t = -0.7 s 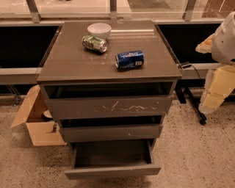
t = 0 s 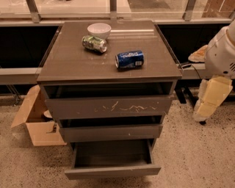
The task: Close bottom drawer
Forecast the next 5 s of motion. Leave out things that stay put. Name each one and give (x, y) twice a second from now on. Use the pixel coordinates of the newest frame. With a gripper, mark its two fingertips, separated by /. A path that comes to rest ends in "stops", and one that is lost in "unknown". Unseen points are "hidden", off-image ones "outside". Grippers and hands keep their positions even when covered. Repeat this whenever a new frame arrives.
robot gripper with yellow fingers: (189, 58)/(197, 119) (172, 85)/(180, 140) (166, 94)/(175, 148) (151, 115)/(165, 166) (134, 143)/(153, 187) (128, 152)/(149, 187) (124, 157)/(144, 187) (120, 162)/(139, 187) (119, 174)/(133, 187) (120, 185)/(126, 187) (122, 187)/(124, 187)

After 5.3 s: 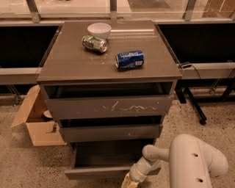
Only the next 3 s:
gray wooden drawer: (113, 160) (113, 160) (113, 160) (113, 158) (113, 154) (113, 150) (112, 145)
robot gripper with yellow fingers: (123, 187)/(124, 187) (124, 183)/(126, 185) (126, 179)/(128, 181) (127, 176)/(129, 178) (129, 168)/(134, 181) (132, 157)/(139, 182) (135, 149)/(142, 176)

